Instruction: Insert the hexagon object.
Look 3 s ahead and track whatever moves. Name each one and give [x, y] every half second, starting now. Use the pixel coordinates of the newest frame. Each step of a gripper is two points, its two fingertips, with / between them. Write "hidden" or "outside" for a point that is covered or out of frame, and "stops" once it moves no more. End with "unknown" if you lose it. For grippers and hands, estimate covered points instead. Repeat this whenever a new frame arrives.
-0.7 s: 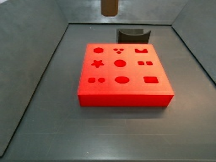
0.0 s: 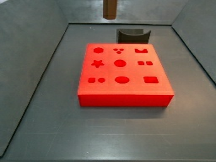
brown hexagonal peg: [110, 0] [105, 10] [100, 24] [99, 30] [98, 35] [98, 36] [101, 42]
gripper: outside [112, 1]/[99, 2] [106, 17]/[94, 19] [105, 25]/[93, 27] [103, 28]/[92, 31] [103, 30]/[93, 33] [106, 37]/[96, 40]

